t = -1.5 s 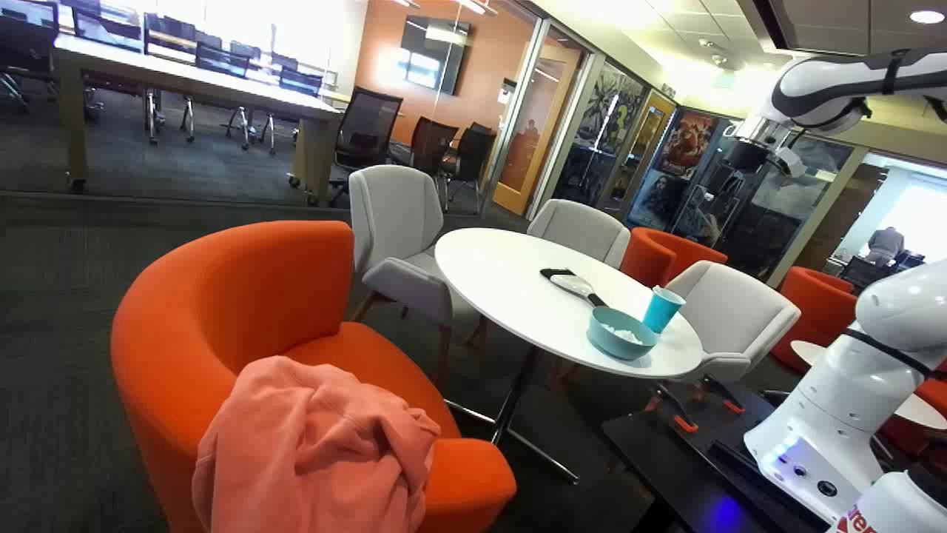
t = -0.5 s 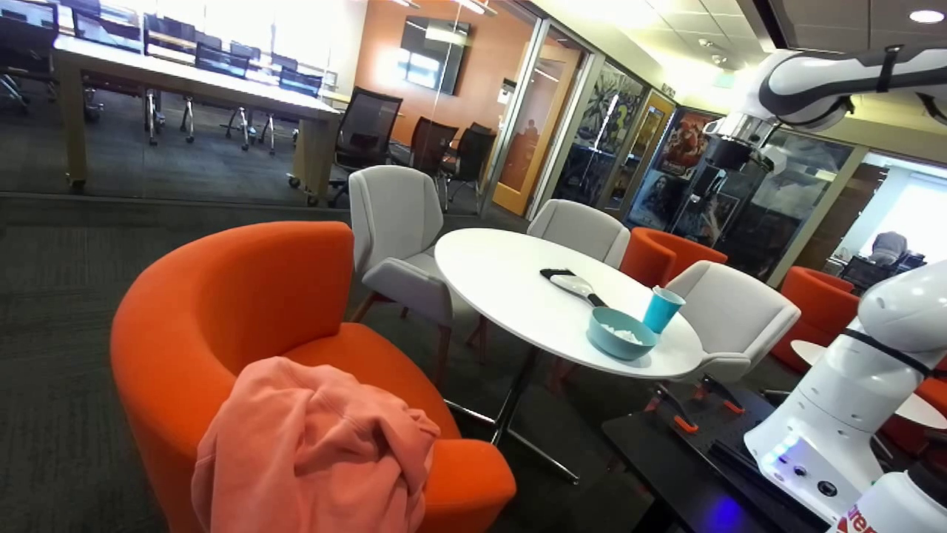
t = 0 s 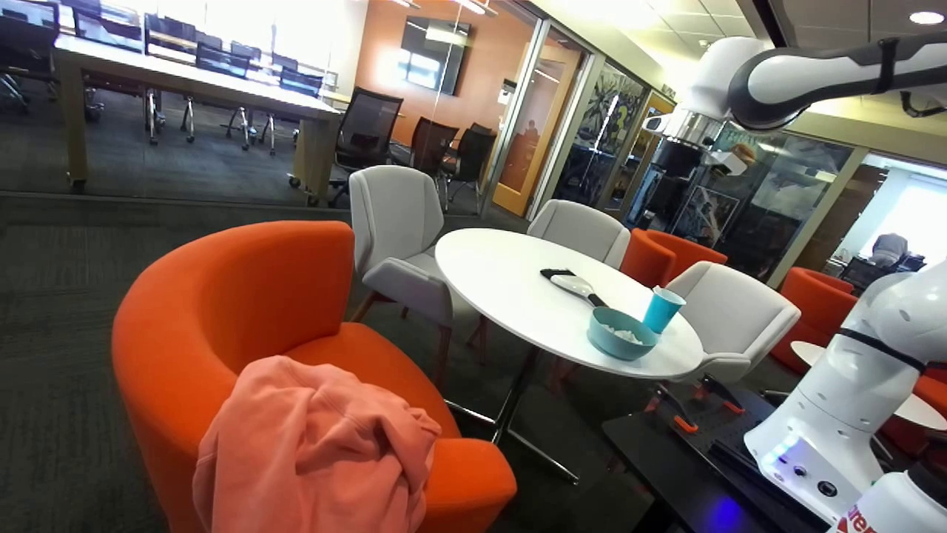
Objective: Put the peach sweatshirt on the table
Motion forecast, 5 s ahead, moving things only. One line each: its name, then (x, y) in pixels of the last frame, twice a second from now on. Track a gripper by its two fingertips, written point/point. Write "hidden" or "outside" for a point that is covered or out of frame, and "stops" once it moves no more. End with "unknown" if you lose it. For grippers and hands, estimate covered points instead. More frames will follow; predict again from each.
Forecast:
gripper: (635, 222)/(638, 229) (580, 242)/(587, 253) (579, 243)/(585, 253) (548, 255)/(554, 270) (500, 303)/(508, 325) (459, 330)/(470, 356) (454, 344)/(468, 374) (415, 409)/(443, 464) (389, 499)/outside (331, 483)/outside (318, 453)/(384, 511)

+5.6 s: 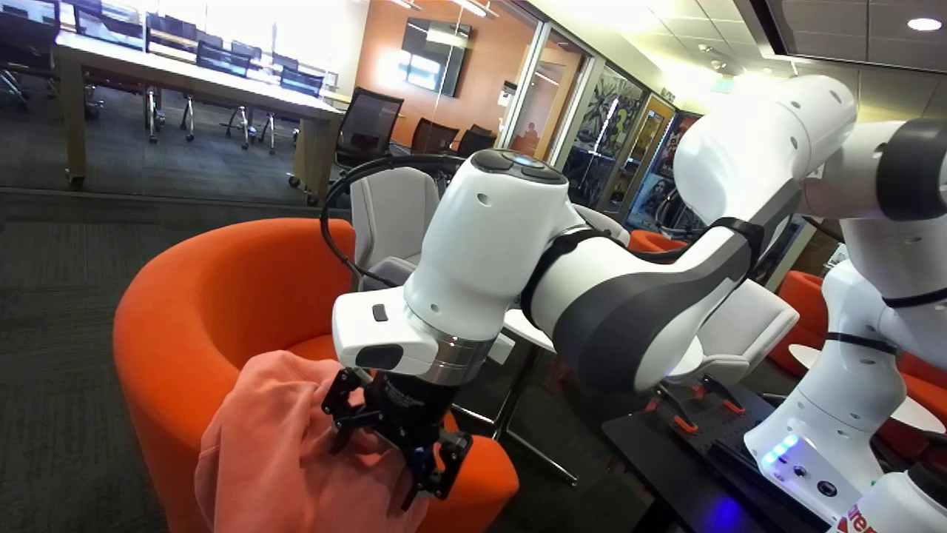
peach sweatshirt: (315, 456) (315, 456) (319, 447) (324, 438) (328, 437) (337, 424) (397, 347) (433, 296) (450, 301) (464, 268) (528, 203)
gripper: (337, 451)/(403, 500) (353, 470)/(381, 491) (366, 480)/(368, 482) (358, 356)/(360, 358) (371, 325)/(372, 326) (389, 278)/(390, 280) (451, 196)/(451, 197) (520, 143)/(519, 144) (521, 145)/(521, 146) (557, 100)/(557, 101) (605, 61)/(604, 62)

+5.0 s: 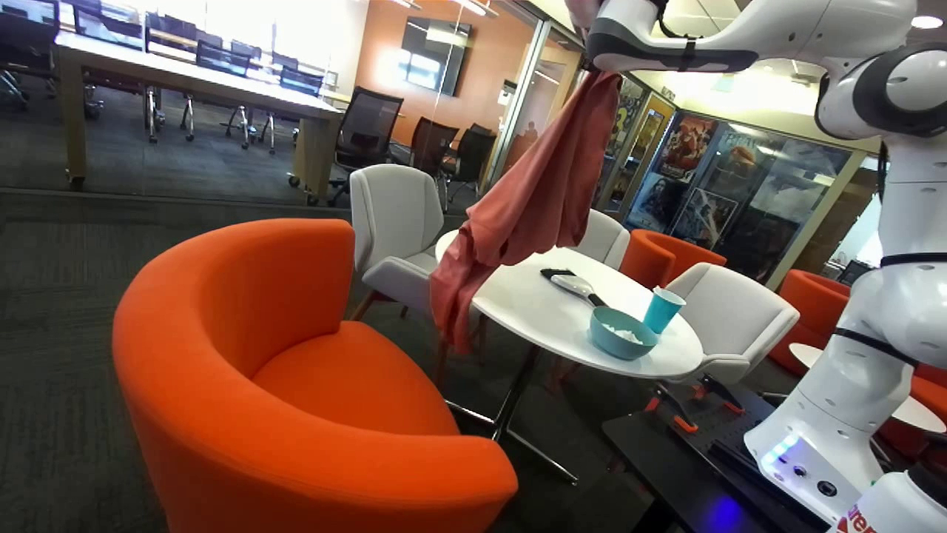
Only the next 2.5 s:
peach sweatshirt: (528, 203) (525, 220) (522, 249) (517, 261) (510, 269) (503, 277)
gripper: (605, 61)/(604, 62) (609, 79)/(609, 79) (599, 120)/(598, 121) (581, 160)/(580, 161) (573, 201)/(572, 201) (572, 235)/(571, 235)

